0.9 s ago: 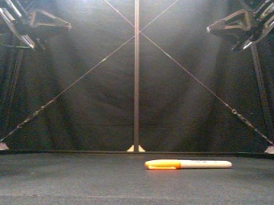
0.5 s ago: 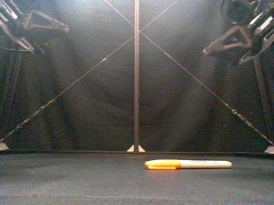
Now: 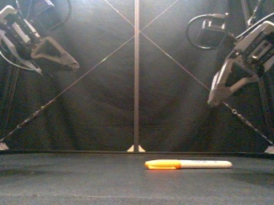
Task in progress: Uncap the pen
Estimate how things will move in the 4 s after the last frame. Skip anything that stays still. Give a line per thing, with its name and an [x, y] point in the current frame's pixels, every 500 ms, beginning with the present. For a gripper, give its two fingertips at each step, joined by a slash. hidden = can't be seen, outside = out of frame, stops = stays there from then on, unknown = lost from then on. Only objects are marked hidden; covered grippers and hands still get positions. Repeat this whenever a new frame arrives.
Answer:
white pen with orange cap: [188, 164] [188, 164] [186, 164] [175, 149] [147, 109] [133, 90] [129, 83] [127, 80] [128, 80]
robot's left gripper: [66, 60]/[66, 60] [75, 80]/[66, 69] [77, 81]/[65, 66] [86, 73]/[78, 58] [99, 65]/[97, 49] [99, 68]/[97, 49] [100, 81]/[100, 64] [101, 81]/[102, 66] [102, 78]/[103, 67]
robot's right gripper: [209, 92]/[209, 92] [213, 129]/[199, 136] [214, 146]/[201, 149] [203, 145]/[199, 146] [163, 99]/[162, 101] [150, 86]/[149, 88] [147, 80]/[145, 83] [145, 77]/[144, 79] [145, 78]/[144, 80]

